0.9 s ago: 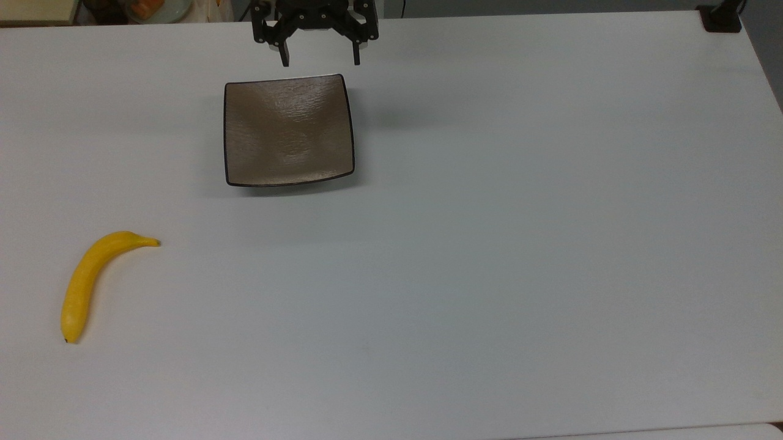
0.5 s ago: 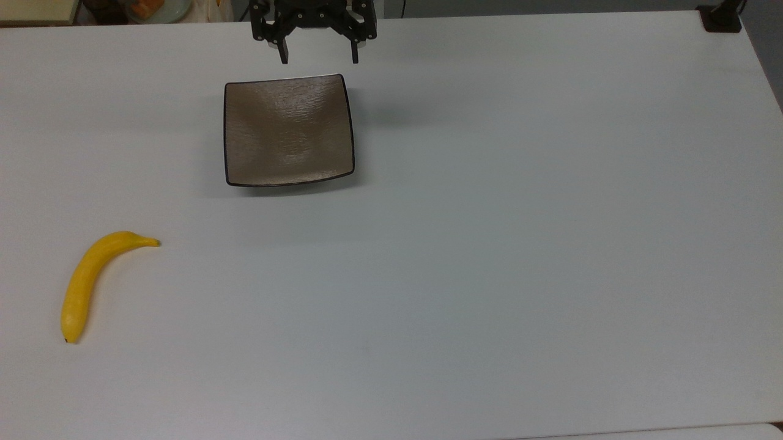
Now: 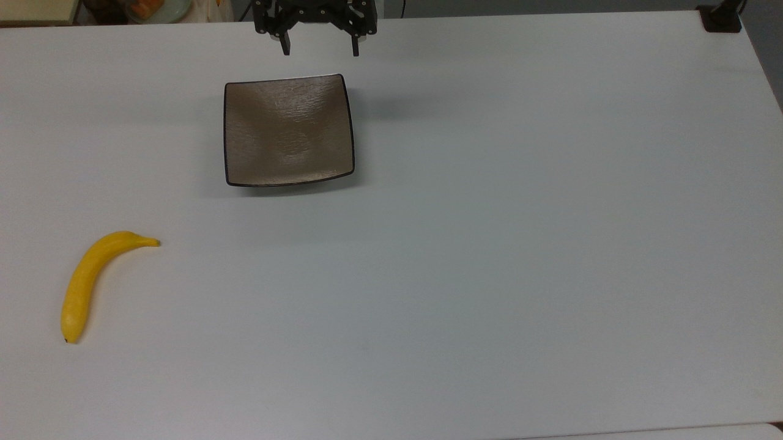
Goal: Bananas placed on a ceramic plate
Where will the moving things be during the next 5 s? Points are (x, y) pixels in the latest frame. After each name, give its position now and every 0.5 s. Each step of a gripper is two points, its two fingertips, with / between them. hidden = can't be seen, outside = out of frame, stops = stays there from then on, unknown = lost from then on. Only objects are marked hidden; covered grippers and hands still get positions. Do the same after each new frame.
yellow banana: (91, 270) (91, 270) (91, 270) (91, 270) (91, 270) (91, 270) (89, 271) (87, 273) (91, 266) (115, 220) (164, 161)
gripper: (290, 50)/(353, 50) (268, 69)/(333, 72) (198, 104)/(261, 117) (125, 149)/(181, 170) (82, 190)/(132, 215) (54, 221)/(95, 250) (65, 247)/(103, 274) (83, 266)/(97, 275) (78, 267)/(93, 275) (105, 219)/(121, 226) (152, 154)/(170, 158)

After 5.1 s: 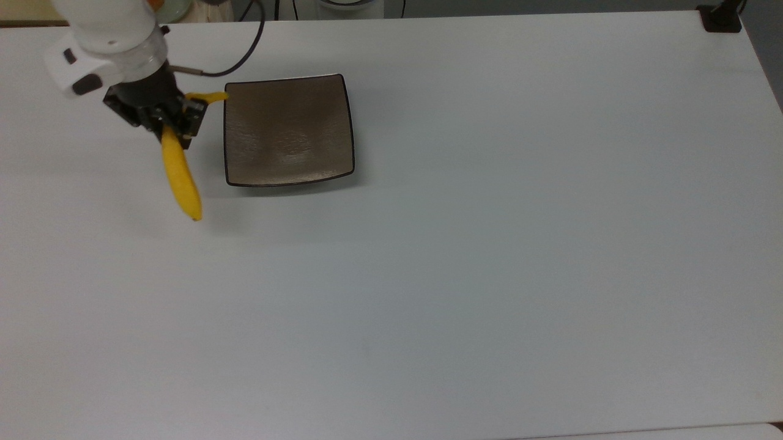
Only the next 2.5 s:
yellow banana: (179, 145) (251, 97) (272, 126) stops
gripper: (168, 141)/(187, 144) (235, 88)/(255, 89) (219, 82)/(276, 84) (218, 80)/(278, 81) (271, 83)/(335, 83) (312, 87)/(376, 84)

